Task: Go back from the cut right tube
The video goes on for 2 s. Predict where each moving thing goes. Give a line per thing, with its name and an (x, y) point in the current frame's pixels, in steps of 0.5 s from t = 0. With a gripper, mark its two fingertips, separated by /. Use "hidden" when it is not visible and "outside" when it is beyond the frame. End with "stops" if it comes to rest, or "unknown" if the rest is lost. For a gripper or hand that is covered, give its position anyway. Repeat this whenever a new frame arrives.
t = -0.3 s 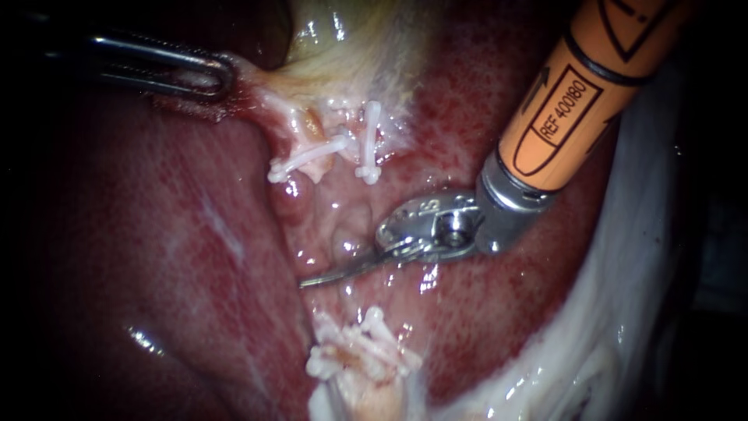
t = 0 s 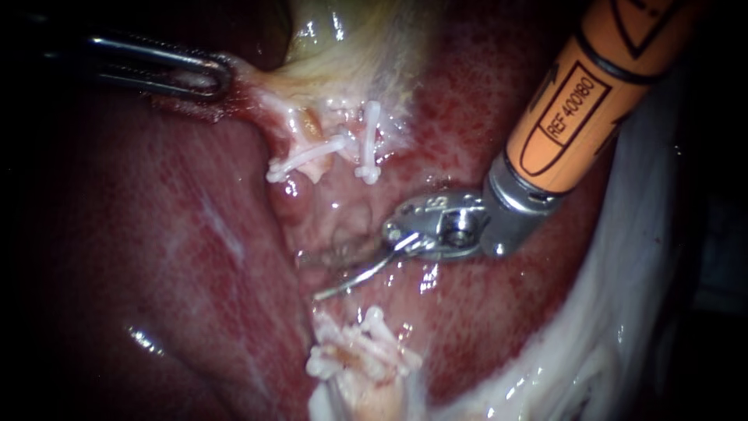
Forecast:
gallbladder with clipped tubes: (337, 80) (337, 80) (337, 80) (342, 83) (349, 88)
left gripper: (231, 69)/(224, 92) (230, 69)/(223, 92) (229, 70)/(222, 93) (241, 80)/(235, 103) (262, 94)/(255, 116)
right gripper: (314, 295)/(316, 298) (341, 254)/(349, 301) (395, 223)/(406, 295) (453, 211)/(462, 281) (457, 207)/(465, 278)

